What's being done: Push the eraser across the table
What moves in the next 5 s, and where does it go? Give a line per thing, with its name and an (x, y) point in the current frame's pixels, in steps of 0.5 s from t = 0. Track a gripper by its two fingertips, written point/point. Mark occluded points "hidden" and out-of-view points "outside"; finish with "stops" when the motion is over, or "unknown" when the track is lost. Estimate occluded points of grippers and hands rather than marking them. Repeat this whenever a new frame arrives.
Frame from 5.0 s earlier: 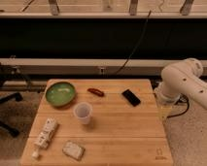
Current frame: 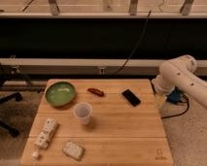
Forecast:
robot's right gripper: (155, 108)/(151, 87) (155, 107)/(151, 86) (154, 106)/(150, 85) (153, 105)/(149, 85) (152, 105)/(148, 84) (151, 104)/(146, 84) (149, 103)/(145, 85) (147, 99)/(145, 90) (144, 96)/(144, 94) (142, 97)/(142, 95) (140, 98)/(140, 97)

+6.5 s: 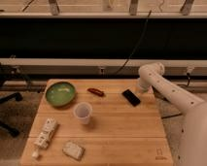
black rectangular eraser: (131, 98) (131, 98) (131, 98) (130, 98) (128, 99) stops
robot's right gripper: (136, 97)/(135, 96) (136, 96)/(135, 95) (136, 97)/(136, 96) (134, 98)/(134, 97) (132, 98)/(132, 97) (128, 97)/(128, 95) (128, 97)/(127, 95) (128, 99)/(128, 97) (130, 97)/(129, 95) (132, 92)/(132, 90) (132, 96)/(131, 94)

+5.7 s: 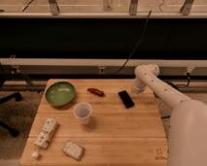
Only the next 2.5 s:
black rectangular eraser: (126, 99) (126, 99) (125, 99) (124, 100) (123, 100) (121, 101)
robot's right gripper: (132, 98)/(131, 97) (132, 99)/(131, 97) (131, 99)/(131, 97) (129, 99)/(129, 97) (127, 99)/(126, 98) (124, 101)/(124, 99)

